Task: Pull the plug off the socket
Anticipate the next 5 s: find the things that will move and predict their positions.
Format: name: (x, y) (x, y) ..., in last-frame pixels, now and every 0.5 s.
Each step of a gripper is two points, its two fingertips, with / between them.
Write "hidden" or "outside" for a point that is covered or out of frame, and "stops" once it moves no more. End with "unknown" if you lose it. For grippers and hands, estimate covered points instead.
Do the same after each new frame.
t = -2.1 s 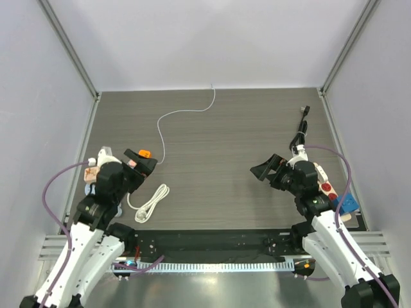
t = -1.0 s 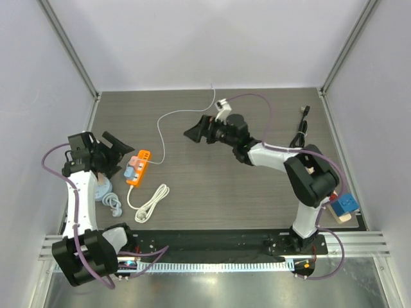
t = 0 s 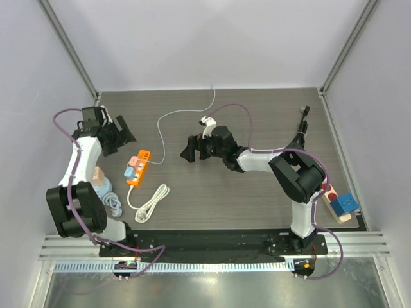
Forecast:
small pink plug: (134, 161) (134, 161) (134, 161) (135, 162) (137, 163) (140, 163) (143, 163) (150, 162) (151, 162) (148, 157) (146, 149)
blue charger with white cable: (129, 173) (129, 173) (129, 173) (130, 173) (132, 173) (134, 172) (139, 172) (148, 171) stops
orange power strip: (138, 168) (138, 168) (138, 168) (139, 168) (141, 168) (143, 168) (148, 167) (156, 166) stops
robot's left gripper: (118, 150)/(135, 140) (125, 156)/(140, 151) (126, 158)/(139, 155) (131, 161)/(143, 159) (132, 165)/(143, 163) (136, 164)/(144, 164) (145, 163)/(152, 162) (151, 164)/(157, 162) (151, 164)/(157, 162) (148, 158)/(154, 157) (142, 148)/(148, 146)
robot's right gripper: (181, 155)/(196, 148) (182, 155)/(196, 148) (182, 155)/(196, 149) (182, 155)/(196, 149) (179, 155)/(194, 150) (178, 157)/(192, 153) (173, 158)/(183, 154) (162, 154)/(162, 154) (159, 159)/(159, 159) stops

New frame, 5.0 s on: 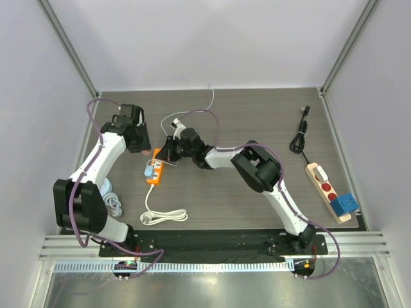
small pink plug: (145, 150) (168, 133) (220, 149) (240, 154) (241, 151) (241, 151) hidden hidden hidden hidden hidden
robot's left gripper: (142, 150)/(149, 149) (162, 132)/(168, 130) (221, 153)/(227, 151) (235, 152)/(245, 150) (205, 138)/(224, 140) (138, 161)/(154, 160) (140, 175)/(154, 173) (141, 179)/(156, 177) (144, 171)/(156, 170) (148, 173)/(155, 172) (148, 172)/(154, 172)
robot's right gripper: (157, 156)/(157, 156) (185, 129)/(185, 129) (240, 116)/(240, 116) (260, 121)/(260, 121) (253, 124)/(253, 125) (206, 132)/(207, 132) (177, 146)/(178, 146) (177, 150)/(179, 150) (174, 149)/(176, 149) (168, 147)/(170, 147) (156, 155)/(158, 154)

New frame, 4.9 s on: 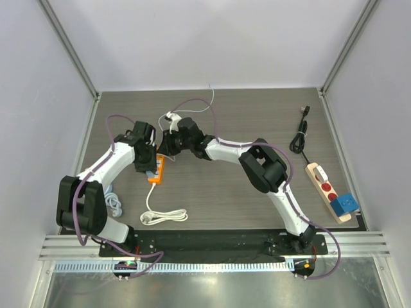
blue charger with white cable: (151, 171) (149, 168) hidden hidden (181, 162) (227, 164) (238, 169) stops
robot's left gripper: (148, 172)/(154, 172) (147, 170)/(153, 169) (142, 158)/(148, 157) (145, 157)/(151, 156) (169, 160)/(174, 159) (228, 165)/(233, 164) (235, 171)/(243, 166) (223, 170)/(238, 165) (157, 159)/(178, 152) (103, 174)/(120, 156) (92, 179)/(102, 157)
robot's right gripper: (157, 153)/(159, 152) (154, 159)/(155, 159) (152, 159)/(153, 159) (164, 153)/(166, 152) (214, 120)/(217, 119) (263, 125)/(265, 126) (262, 123)/(265, 124) (260, 124)/(263, 124) (251, 128)/(254, 129) (245, 129)/(247, 130) (240, 131)/(243, 131)

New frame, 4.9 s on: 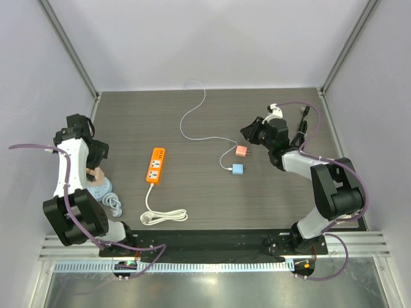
peach cube adapter: (94, 176) (94, 176) (94, 176) (95, 175) (99, 173) (112, 165) (126, 150) (128, 147) stops
round light blue socket: (98, 189) (98, 189) (98, 189) (99, 188) (101, 184) (110, 175) (124, 158) (127, 154) stops
robot's left gripper: (94, 180)/(104, 158) (90, 184)/(96, 163) (88, 183)/(92, 163) (90, 184)/(94, 165) (96, 182)/(99, 169) (108, 171)/(115, 159) (122, 153)/(130, 143) (124, 149)/(132, 139) (127, 148)/(135, 138) stops
robot's right gripper: (241, 130)/(244, 131) (225, 132)/(228, 133) (217, 136)/(220, 136) (217, 135)/(219, 135) (216, 135)/(219, 135) (207, 136)/(210, 136) (184, 145)/(188, 143) (152, 159)/(159, 155) (139, 158)/(148, 152) (135, 156)/(143, 152) (136, 156)/(138, 155)

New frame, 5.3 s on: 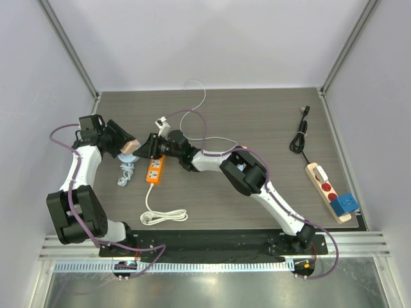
orange power strip: (155, 166) (155, 166) (155, 166) (155, 166) (155, 166) (155, 166) (155, 166) (165, 165) (169, 164) stops
peach cube adapter: (130, 147) (126, 149) (122, 150) (121, 152) (119, 153) (118, 154) (114, 148) (120, 145) (129, 144) (137, 143) (143, 143)
round light blue socket: (129, 154) (125, 157) (122, 158) (120, 160) (119, 162) (120, 161) stops
robot's left gripper: (126, 148)/(134, 138) (122, 151)/(130, 140) (118, 152)/(125, 141) (116, 153)/(122, 142) (114, 156)/(121, 144) (114, 158)/(120, 146) (109, 151)/(115, 139) (115, 148)/(121, 136) (127, 147)/(134, 137) (135, 143)/(143, 134) (140, 145)/(147, 135)
robot's right gripper: (134, 154)/(137, 154) (132, 156)/(136, 156) (128, 157)/(133, 157) (125, 159)/(129, 158) (125, 160)/(128, 161) (127, 161)/(131, 161) (127, 161)/(131, 161) (138, 152)/(152, 147) (153, 149)/(168, 143) (154, 152)/(167, 147) (149, 147)/(161, 144)

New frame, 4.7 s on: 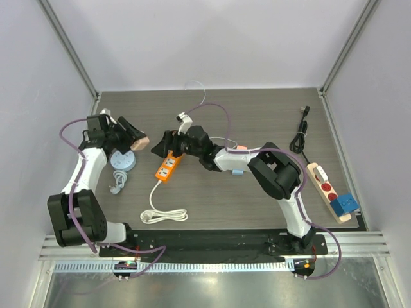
peach cube adapter: (140, 143) (145, 143) (150, 142) (163, 141) (168, 143) (177, 143) (210, 134) hidden hidden hidden (239, 126)
robot's left gripper: (136, 144)/(144, 135) (142, 145)/(149, 135) (149, 145)/(156, 134) (161, 144)/(168, 134) (169, 148)/(176, 138) (166, 146)/(177, 134) (152, 145)/(164, 131) (160, 149)/(171, 136) (166, 151)/(178, 139) (161, 152)/(175, 142) (157, 167)/(173, 157)
robot's right gripper: (152, 151)/(165, 147) (147, 146)/(157, 143) (150, 145)/(158, 144) (153, 148)/(163, 145) (161, 150)/(171, 148) (167, 151)/(178, 147) (199, 141)/(212, 140) (227, 126)/(240, 127) (232, 130)/(245, 131) (228, 131)/(247, 132) (237, 117)/(259, 119)

